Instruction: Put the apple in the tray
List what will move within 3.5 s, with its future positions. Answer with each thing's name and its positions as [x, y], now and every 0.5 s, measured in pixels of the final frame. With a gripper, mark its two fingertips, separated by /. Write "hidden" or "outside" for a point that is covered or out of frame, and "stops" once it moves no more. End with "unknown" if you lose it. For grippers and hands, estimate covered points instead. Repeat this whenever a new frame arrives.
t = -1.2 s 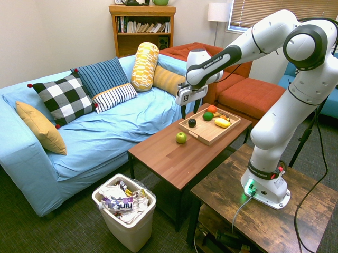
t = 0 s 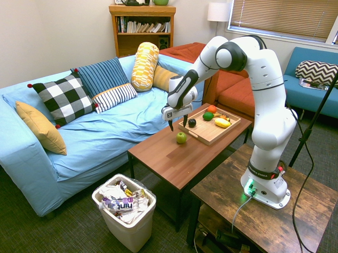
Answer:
green apple: [181, 138] [181, 138] [181, 138] [181, 138] [193, 121] [209, 117] [213, 122] [212, 125]
robot gripper: [173, 131]/[184, 126] [174, 134]/[186, 130] [175, 138]/[187, 134] [176, 141]/[187, 137] [188, 123]/[198, 120] [203, 118]/[214, 116] [208, 123]/[219, 121] [208, 126]/[218, 124]

